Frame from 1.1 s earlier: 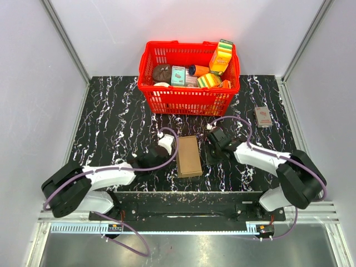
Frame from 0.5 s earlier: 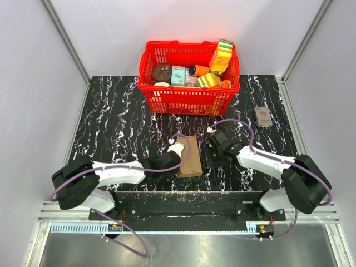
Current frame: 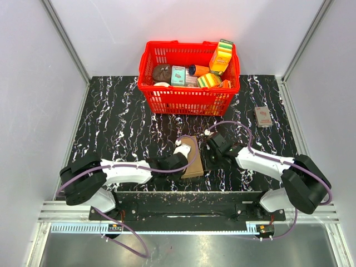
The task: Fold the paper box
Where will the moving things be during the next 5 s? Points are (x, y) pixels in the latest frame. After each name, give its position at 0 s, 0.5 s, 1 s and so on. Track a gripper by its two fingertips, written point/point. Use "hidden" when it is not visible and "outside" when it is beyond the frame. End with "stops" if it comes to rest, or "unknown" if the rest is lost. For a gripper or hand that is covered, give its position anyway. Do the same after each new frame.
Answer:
left gripper: (182, 175)/(182, 169) (182, 175)/(182, 169) (182, 176)/(182, 170) (176, 167)/(176, 161) (170, 157)/(169, 152) (172, 151)/(171, 146) (175, 149)/(174, 144) (177, 148)/(176, 143) (176, 151)/(175, 146) (168, 161)/(167, 155) (166, 164)/(162, 149)
right gripper: (207, 169)/(206, 163) (207, 172)/(205, 166) (207, 173)/(206, 167) (207, 161)/(206, 155) (208, 147)/(207, 141) (205, 142)/(204, 137) (203, 143)/(202, 138) (202, 145)/(201, 139) (204, 146)/(203, 140) (211, 150)/(209, 144) (211, 155)/(215, 140)

